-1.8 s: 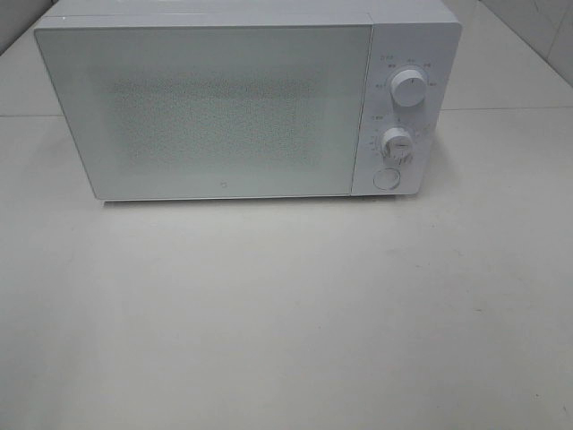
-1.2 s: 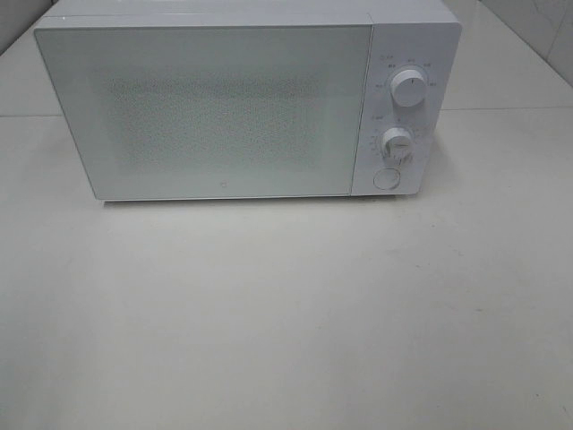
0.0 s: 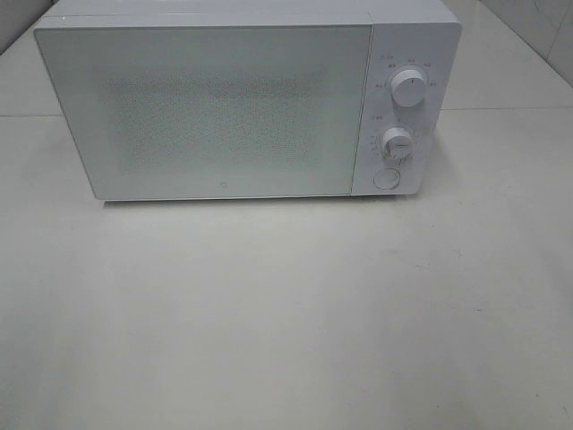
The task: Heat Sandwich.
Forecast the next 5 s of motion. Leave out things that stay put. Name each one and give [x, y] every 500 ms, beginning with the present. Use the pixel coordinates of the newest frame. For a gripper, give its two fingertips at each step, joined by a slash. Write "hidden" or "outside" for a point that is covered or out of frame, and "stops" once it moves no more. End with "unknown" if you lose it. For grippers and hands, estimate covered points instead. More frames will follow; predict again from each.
black robot gripper: outside outside outside [462, 138]/[469, 131] [426, 166]/[434, 161] [399, 186]/[407, 181] [409, 173]/[415, 164] [426, 165]/[429, 159] [433, 189]/[433, 181] [419, 203]/[419, 195] [406, 199]/[406, 192]

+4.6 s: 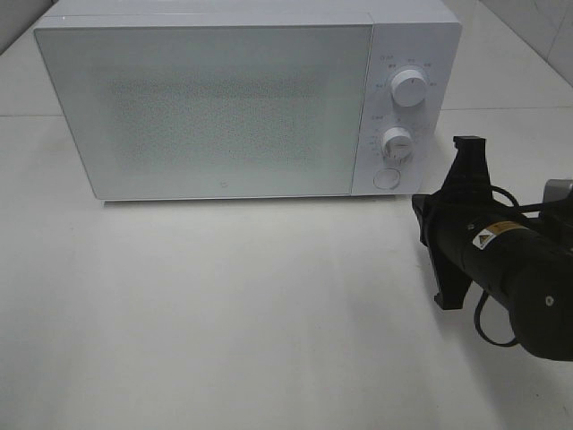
white microwave door: [213, 115] [213, 115] [213, 115] [213, 115] [213, 115] [195, 141] [162, 182] [130, 204] stops
black robot gripper: [415, 205]/[415, 198] [404, 197]/[404, 191] [395, 191]/[395, 184] [390, 186]/[390, 179] [386, 183]/[386, 176] [383, 182]/[383, 176] [381, 182]/[381, 176] [381, 181]/[381, 175] [381, 180]/[381, 174] [380, 179]/[380, 173] [376, 183]/[377, 177]

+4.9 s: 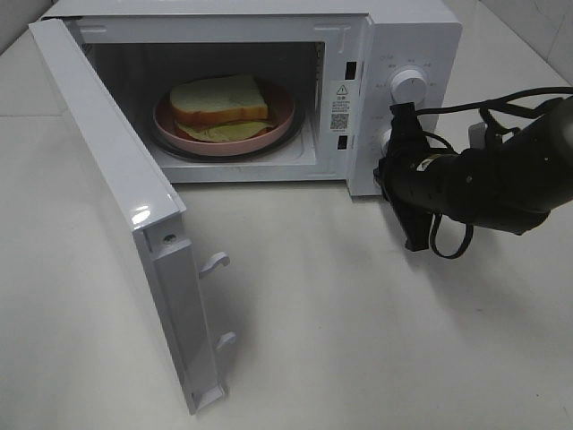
black robot gripper: [378, 177]/[379, 171] [371, 207]/[368, 202] [386, 251]/[382, 243] [432, 293]/[415, 279] [438, 287]/[427, 268] [447, 307]/[433, 298] [449, 288]/[436, 282] [416, 240]/[407, 234] [372, 207]/[364, 202] [310, 190]/[301, 185] [281, 182]/[274, 172]

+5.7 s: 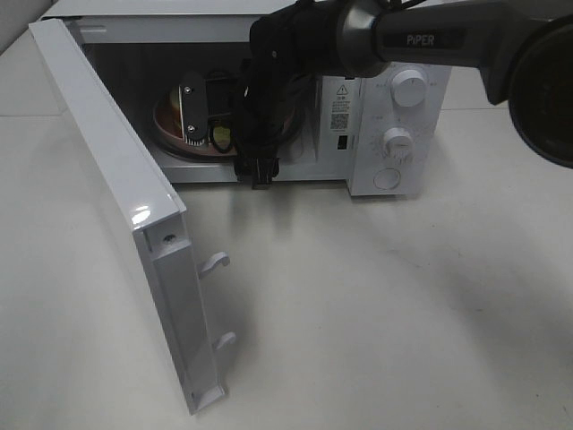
pink plate: [224, 118] [225, 118] [228, 118] [232, 119] [228, 129] [228, 142] [233, 147] [250, 155] [273, 168] [334, 186] [408, 213]
sandwich: [220, 107] [222, 107] [224, 108] [228, 109] [224, 120] [224, 131] [228, 136] [246, 142] [270, 154] [332, 170] [406, 195]
black robot gripper: [244, 174]/[240, 154] [246, 158]/[244, 145] [249, 152]/[248, 143] [253, 152]/[252, 144] [258, 159]/[258, 151] [270, 167]/[270, 158] [289, 172]/[289, 162] [315, 181]/[314, 170] [345, 193]/[342, 183] [408, 237]/[402, 223] [480, 300]/[466, 279]

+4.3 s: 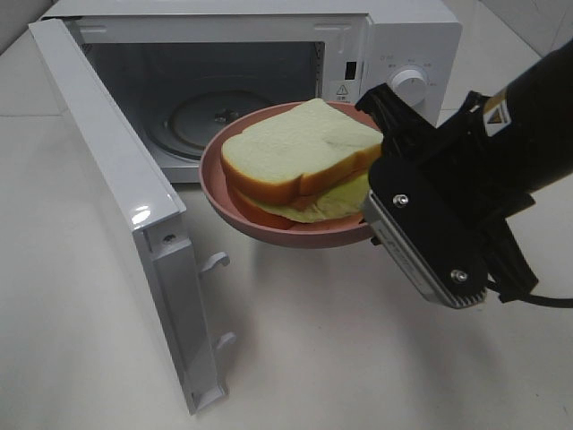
pink plate: [304, 175] [379, 202] [444, 203] [507, 180] [559, 172] [571, 174] [571, 184] [571, 219] [571, 223] hidden hidden
sandwich: [303, 160] [377, 185] [444, 186] [507, 163] [558, 155] [571, 161] hidden hidden hidden hidden hidden
black robot gripper: [380, 212]/[376, 201] [451, 275]/[440, 256] [506, 292]/[493, 269] [544, 265]/[536, 242] [571, 245]/[569, 224] outside outside [571, 264]/[571, 246] [571, 262]/[570, 247] [571, 264]/[570, 250] [571, 269]/[571, 255]

